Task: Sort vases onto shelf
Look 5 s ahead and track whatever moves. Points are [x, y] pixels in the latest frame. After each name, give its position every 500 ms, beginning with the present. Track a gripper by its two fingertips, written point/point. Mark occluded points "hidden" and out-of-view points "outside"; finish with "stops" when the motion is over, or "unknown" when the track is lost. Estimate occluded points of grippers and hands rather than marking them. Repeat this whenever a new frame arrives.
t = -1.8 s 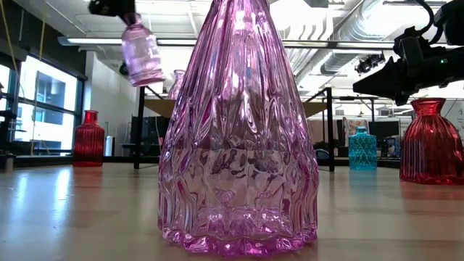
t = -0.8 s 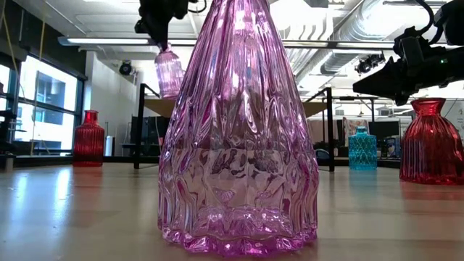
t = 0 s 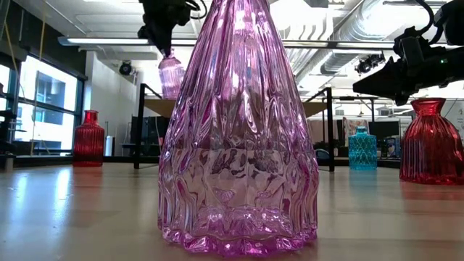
robot's left gripper: [166, 57]/[168, 56] [166, 56]/[167, 55] [168, 55]/[169, 54] [172, 59]/[173, 58] [172, 61]/[173, 60] [173, 61]/[175, 60] [173, 61]/[175, 60] [170, 58]/[173, 56] [163, 34]/[166, 31] outside outside

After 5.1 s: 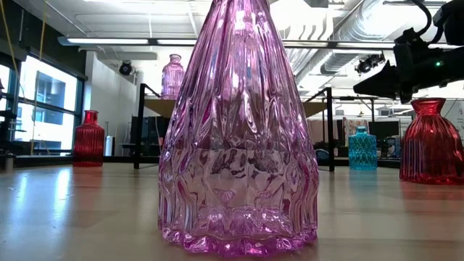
red tapered glass vase: [431, 143] [431, 143] [431, 143] [431, 143] [431, 143] [431, 143] [431, 143] [431, 143] [431, 143] [431, 142] [406, 122]
robot's right gripper: [354, 89]/[355, 90] [354, 89]/[355, 90] [353, 67]/[353, 71] outside outside [368, 10]/[371, 22] [419, 70]/[433, 77] [430, 89]/[444, 93] [429, 106]/[442, 109] [433, 112]/[434, 113] [406, 90]/[407, 90]

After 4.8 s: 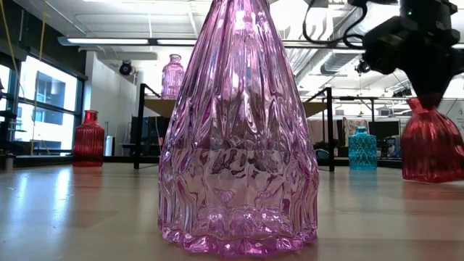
red tapered glass vase: [431, 141] [368, 92] [315, 53] [304, 62] [298, 73] [296, 78] [296, 82] [294, 85] stops
robot's right gripper: [427, 108]/[428, 108] [365, 60]/[365, 60] [325, 30]/[325, 30] [301, 40]/[301, 40] [303, 58]/[303, 58] [301, 62]/[301, 62] [299, 68]/[299, 68] [297, 71]/[297, 71] [296, 73]/[296, 73] [297, 74]/[297, 74] [296, 74]/[300, 76]

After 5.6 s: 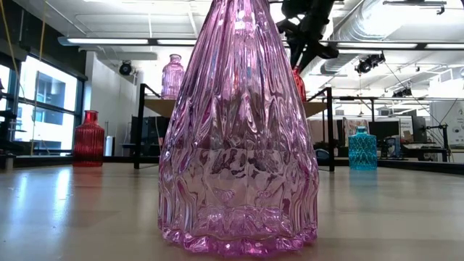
blue textured glass vase: [362, 149] [362, 149] [362, 149] [362, 149] [362, 149] [362, 149] [364, 149] [365, 149] [363, 140] [370, 128] [387, 115]
robot's right gripper: [293, 70]/[297, 73] [301, 55]/[306, 57] [323, 56]/[327, 58] [354, 101]/[359, 102] [360, 116]/[365, 116] [361, 121]/[366, 122] [364, 129]/[368, 130] [366, 129]/[366, 129] [367, 124]/[367, 124] [372, 106]/[372, 106] [391, 92]/[391, 92]

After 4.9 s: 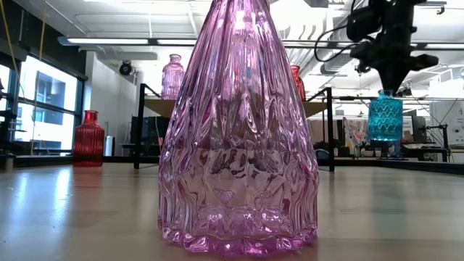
blue textured glass vase: [385, 117] [394, 104] [395, 91] [389, 82] [355, 78] [316, 54] [268, 47] hidden hidden hidden hidden
robot's left gripper: outside outside outside outside [138, 1]/outside [119, 20]/[120, 17] [104, 29]/[105, 25] [100, 24]/[101, 20] stops
robot's right gripper: [388, 95]/[388, 95] [398, 80]/[398, 80] [393, 62]/[393, 62] [398, 51]/[398, 51] [360, 46]/[360, 46] [320, 23]/[320, 23] [276, 26]/[276, 26] [270, 44]/[270, 44] [270, 52]/[270, 52] [269, 57]/[269, 57] [269, 59]/[269, 59]

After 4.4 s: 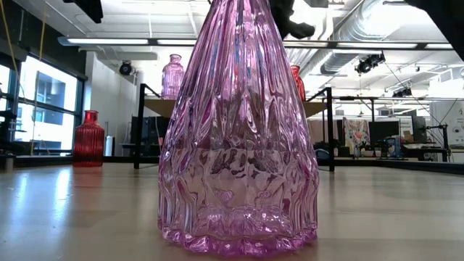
robot's left gripper: [100, 24]/[101, 20] [100, 24]/[101, 20] [100, 24]/[102, 20] [103, 23]/[104, 19] [103, 23]/[104, 19] [103, 23]/[105, 19] [103, 23]/[104, 19] [102, 23]/[104, 20] [103, 25]/[105, 22] [109, 35]/[112, 33] [109, 54]/[113, 54]
robot's right gripper: [269, 57]/[269, 57] [269, 58]/[269, 58] [267, 60]/[267, 60] [268, 61]/[268, 61] [267, 61]/[270, 62] [262, 60]/[268, 63] [265, 49]/[271, 52] [273, 19]/[279, 23] outside/[281, 5] stops

